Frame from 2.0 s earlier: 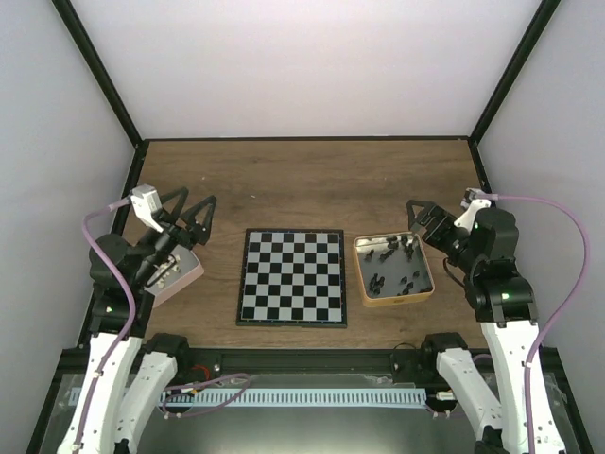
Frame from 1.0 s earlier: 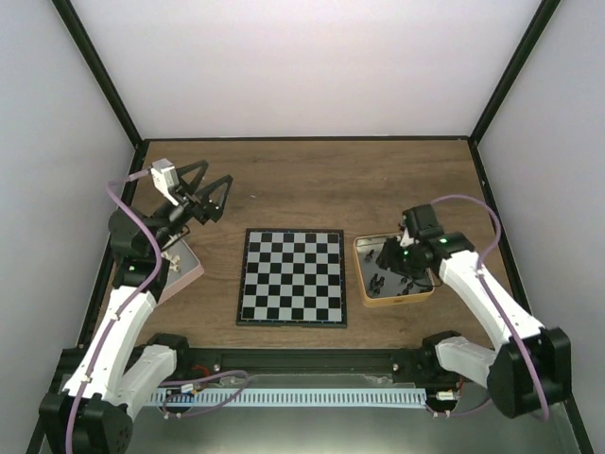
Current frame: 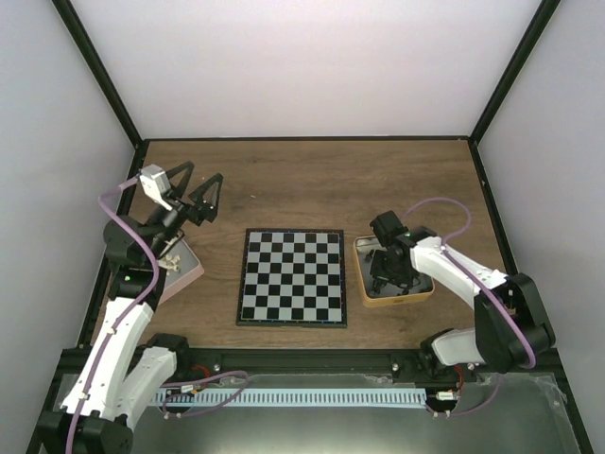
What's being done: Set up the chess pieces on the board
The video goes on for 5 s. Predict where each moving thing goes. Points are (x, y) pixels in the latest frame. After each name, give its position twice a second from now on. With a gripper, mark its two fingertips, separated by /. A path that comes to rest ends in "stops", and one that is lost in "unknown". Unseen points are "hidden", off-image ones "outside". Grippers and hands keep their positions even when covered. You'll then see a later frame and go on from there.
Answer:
left gripper: (192, 164)/(221, 175) (181, 163)/(213, 172) (175, 165)/(208, 169) stops
right gripper: (376, 286)/(379, 280) (348, 249)/(350, 244) (295, 248)/(297, 243) (292, 250)/(293, 245) (289, 251)/(291, 246) (284, 248)/(286, 243) (282, 244)/(285, 239) (282, 241)/(285, 236) (283, 240)/(286, 235) stops

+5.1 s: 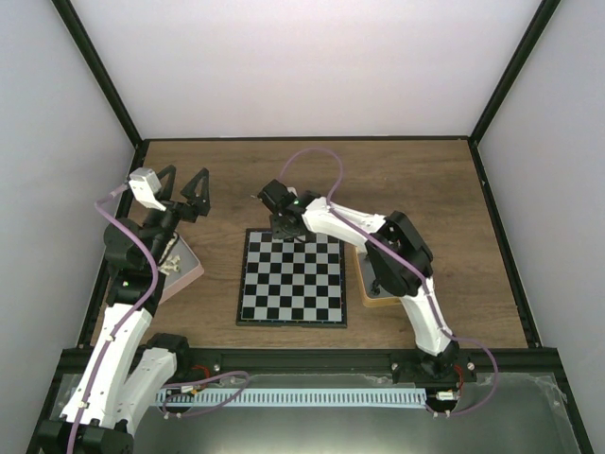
black chess piece: hidden (386, 255) (386, 255) (386, 255) hidden hidden (350, 222) (340, 234) (321, 256) (315, 262) (310, 257)
left gripper: (174, 166)/(207, 169) (174, 166)/(207, 169) (175, 167)/(207, 169) (176, 167)/(208, 169) (186, 171)/(216, 174) (214, 182)/(238, 186) (241, 193)/(259, 199) (273, 213)/(283, 218) (308, 239)/(310, 243) (316, 251)/(316, 255) (312, 248)/(312, 252)
right gripper: (283, 239)/(286, 231) (301, 220)/(302, 204) (364, 236)/(364, 225) (385, 257)/(379, 248) (377, 256)/(371, 249) (365, 246)/(361, 240) (353, 235)/(351, 231) (339, 243)/(337, 239) (322, 265)/(322, 260) (315, 270)/(316, 264) (318, 272)/(318, 261)

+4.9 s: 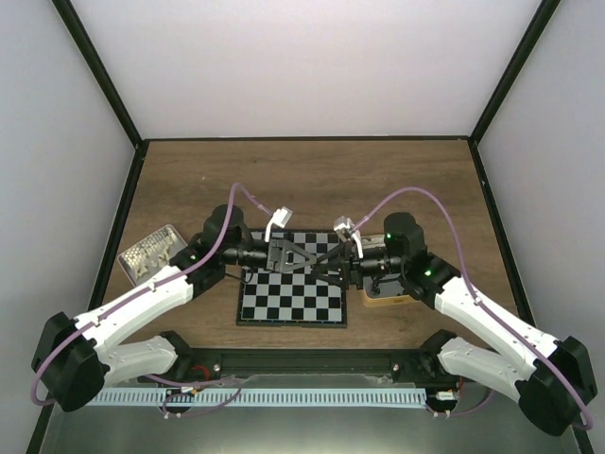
black chess piece: (313, 266) (302, 232) hidden hidden hidden hidden hidden (302, 235) stops
left gripper: (316, 258)/(316, 262) (301, 222)/(302, 226) (300, 239)/(304, 239) (300, 242)/(304, 242) (299, 243)/(304, 243) (297, 242)/(306, 242) (293, 224)/(305, 225) (286, 206)/(302, 209) (287, 205)/(302, 206) (291, 206)/(304, 208) (292, 206)/(306, 208)
right gripper: (312, 275)/(314, 265) (334, 264)/(328, 250) (349, 254)/(349, 233) (348, 255)/(350, 235) (348, 255)/(350, 235) (348, 255)/(350, 235) (358, 251)/(360, 232) (369, 250)/(371, 233) (364, 262)/(367, 246) (363, 258)/(366, 250) (365, 258)/(367, 253)

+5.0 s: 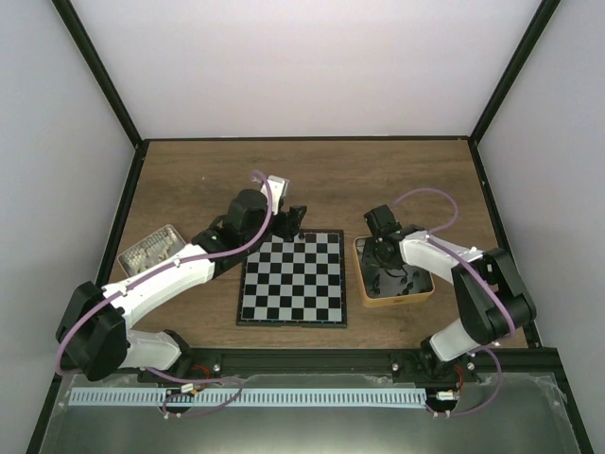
black chess piece: hidden (365, 222) (336, 220) (330, 227) hidden hidden hidden hidden hidden hidden hidden
left gripper: (292, 206)/(306, 208) (300, 205)/(317, 209) (319, 198)/(333, 209) (330, 216)/(330, 220) (305, 223)/(307, 226) (281, 230)/(285, 231) (270, 236)/(275, 236) (273, 240)/(278, 240) (274, 241)/(279, 241) (270, 233)/(278, 233) (261, 214)/(274, 214)
right gripper: (365, 258)/(367, 253) (362, 229)/(363, 225) (334, 228)/(336, 223) (330, 233)/(331, 227) (337, 236)/(333, 225) (344, 239)/(334, 223) (348, 240)/(336, 222) (349, 240)/(337, 221) (350, 240)/(337, 221) (355, 241)/(346, 223) (367, 244)/(366, 227)

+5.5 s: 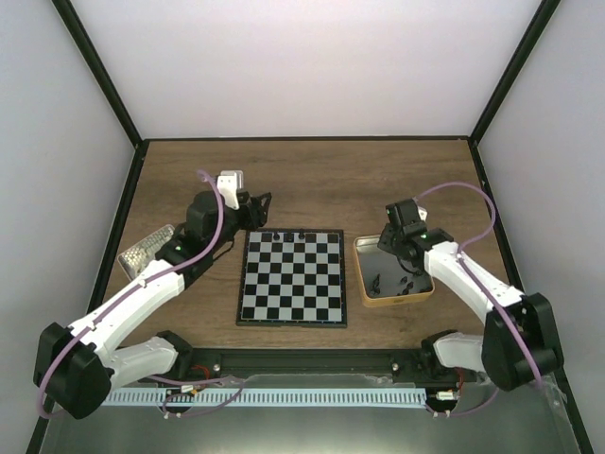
left gripper: (251, 195)/(270, 194) (256, 198)/(273, 198) (261, 202)/(276, 202) (264, 204)/(278, 204) (265, 204)/(279, 204) (265, 204)/(279, 205) (266, 204)/(280, 205) (266, 204)/(280, 205) (266, 204)/(280, 205) (275, 204)/(289, 207) (297, 204)/(311, 212)
right gripper: (379, 246)/(386, 232) (381, 247)/(387, 234) (382, 248)/(388, 236) (382, 251)/(386, 237) (381, 254)/(385, 239) (380, 248)/(384, 233) (375, 248)/(378, 232) (370, 249)/(373, 236) (366, 246)/(369, 237) (366, 243)/(368, 237) (368, 236)/(369, 233)

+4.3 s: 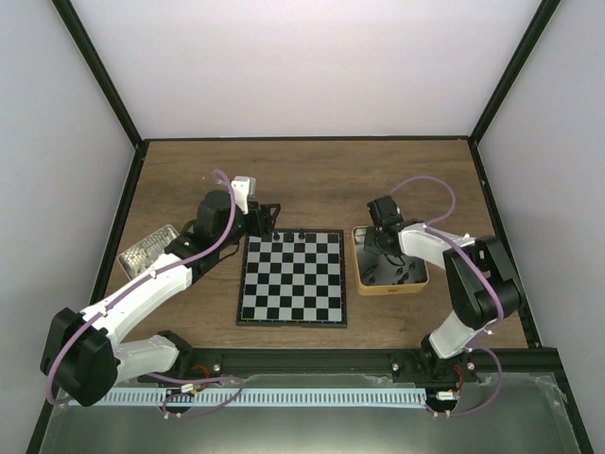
black chess piece: hidden (369, 230) (355, 230) (344, 232) (340, 233) hidden hidden hidden hidden (266, 236) (266, 236)
left gripper: (266, 204)/(280, 205) (288, 204)/(302, 210) (320, 214)/(331, 222) (341, 226)/(343, 231) (343, 229)/(341, 233) (314, 231)/(315, 234) (272, 234)/(276, 234) (264, 238)/(269, 238) (263, 240)/(270, 240) (258, 230)/(268, 230) (247, 204)/(261, 203)
right gripper: (366, 246)/(368, 239) (367, 239)/(368, 235) (354, 236)/(356, 233) (343, 237)/(345, 233) (347, 247)/(341, 235) (353, 252)/(344, 235) (358, 252)/(350, 234) (359, 253)/(351, 234) (359, 253)/(351, 234) (366, 243)/(365, 227) (375, 254)/(381, 239)

